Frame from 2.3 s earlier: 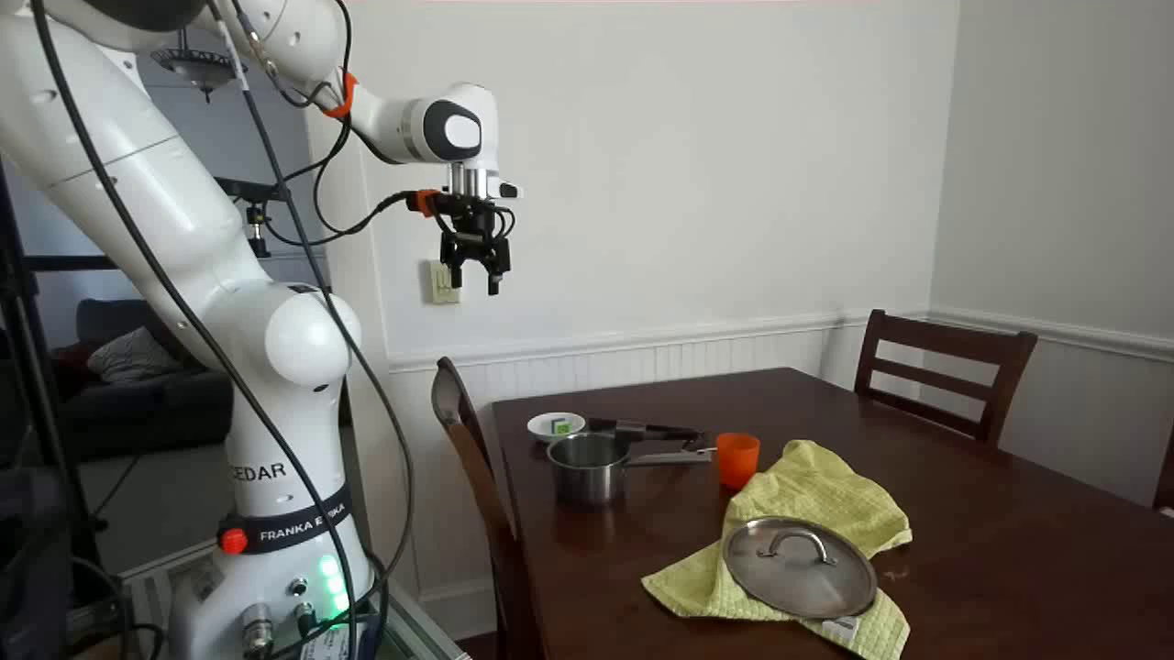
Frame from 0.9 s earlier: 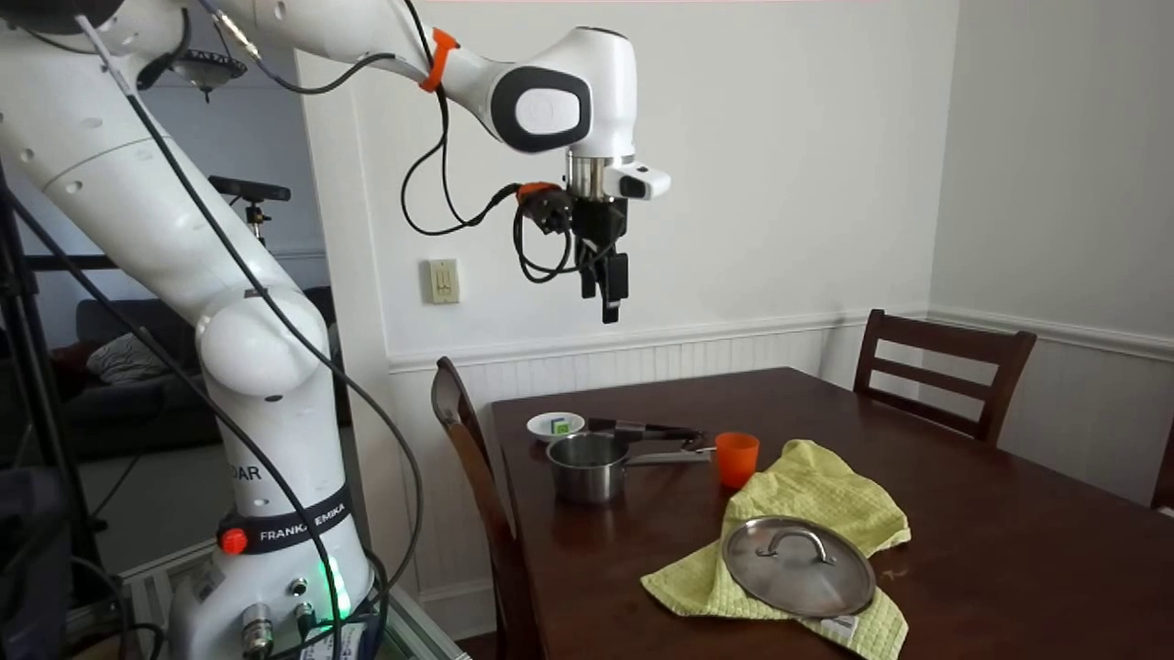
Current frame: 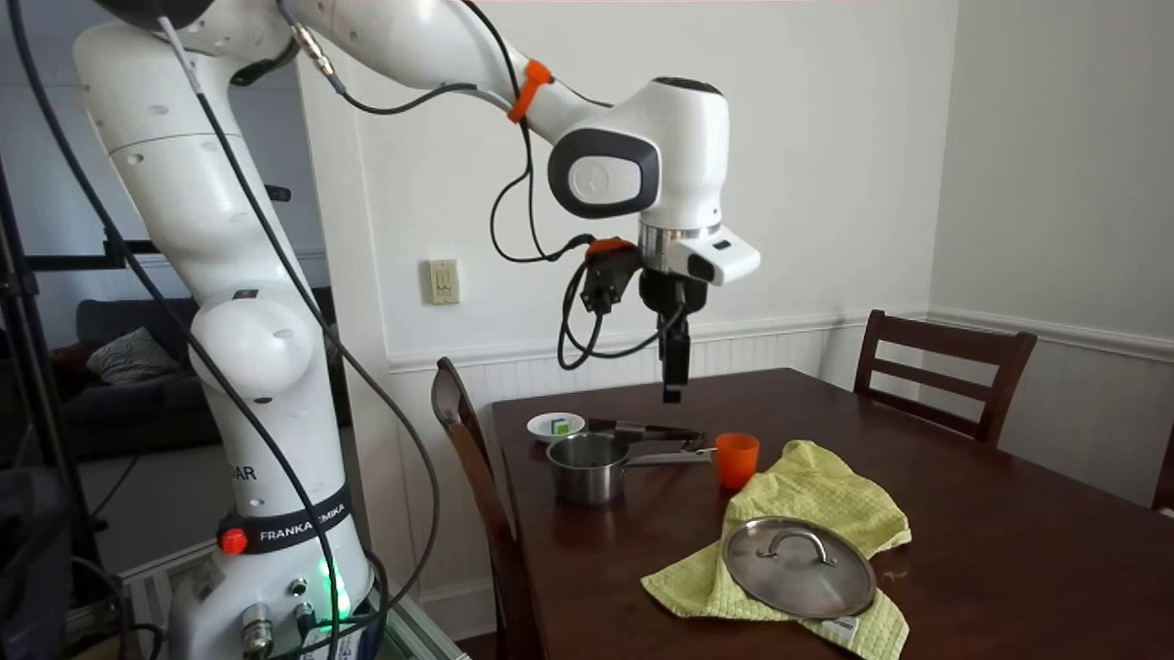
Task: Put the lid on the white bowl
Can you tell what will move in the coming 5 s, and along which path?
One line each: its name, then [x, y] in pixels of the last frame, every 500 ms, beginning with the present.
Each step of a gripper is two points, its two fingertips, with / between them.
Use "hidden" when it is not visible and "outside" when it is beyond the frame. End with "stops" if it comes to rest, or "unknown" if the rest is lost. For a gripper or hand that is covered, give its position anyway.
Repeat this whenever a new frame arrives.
gripper: [671, 399]/[667, 361] [771, 459]/[781, 417] [785, 489]/[795, 454] [778, 499]/[787, 464] [779, 541]/[785, 511] [791, 566]/[782, 539] [808, 557]/[790, 528] [790, 566]/[784, 529] [785, 561]/[783, 528] [792, 542]/[788, 505] [787, 540]/[785, 517]

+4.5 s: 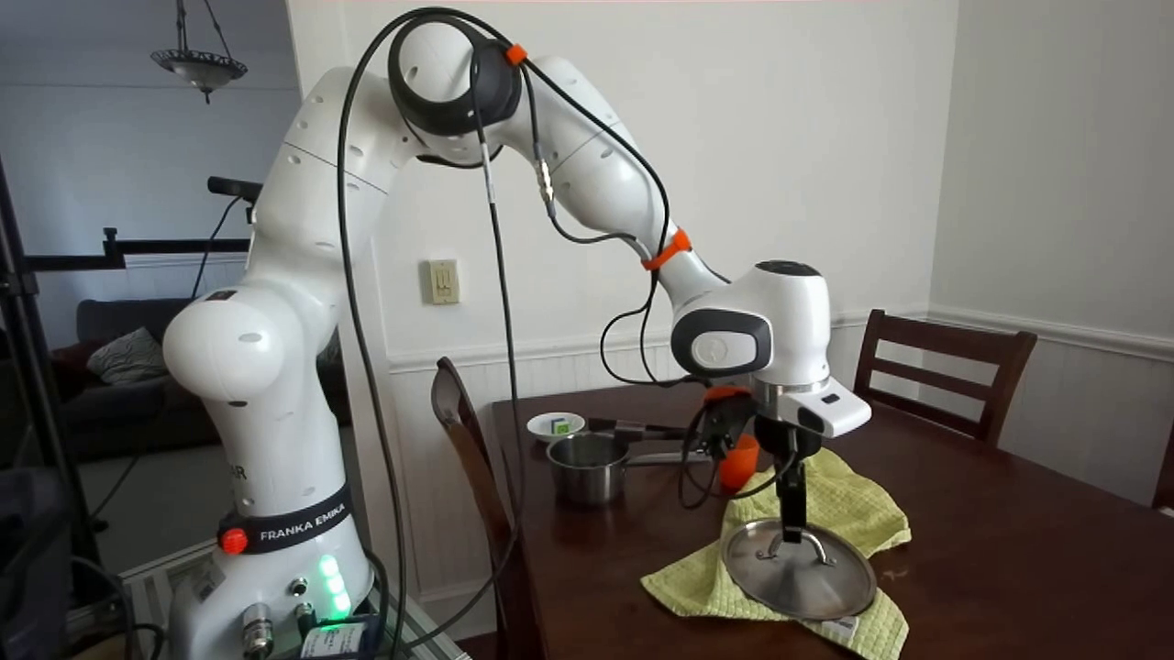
steel pot lid: [798, 565] [798, 565] [798, 565] [791, 546] [769, 488] [748, 431] [733, 399] [701, 372] [644, 354] [627, 369] [589, 386]
gripper: [792, 541]/[788, 503] [788, 541]/[786, 519] [805, 557]/[802, 534] [798, 551]/[797, 544] [776, 513]/[776, 507] [754, 413]/[755, 411] [745, 406]/[746, 404] [699, 349]/[697, 348] [646, 343]/[643, 343] [638, 355]/[634, 355] [592, 375]/[587, 374]

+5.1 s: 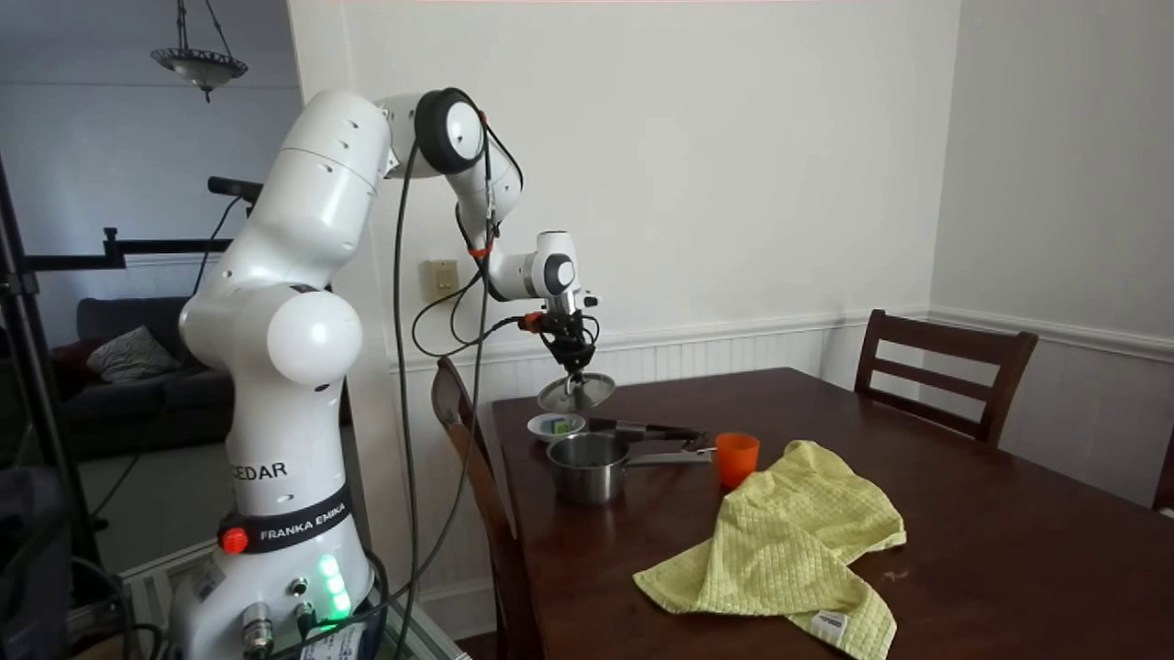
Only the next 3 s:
steel pot lid: [576, 391] [562, 385] [568, 399] [565, 410] [558, 412] [556, 418] [556, 422]
gripper: [580, 381]/[576, 380] [566, 374]/[561, 373] [572, 390]/[567, 389] [570, 399]/[565, 398] [562, 400]/[557, 400] stops

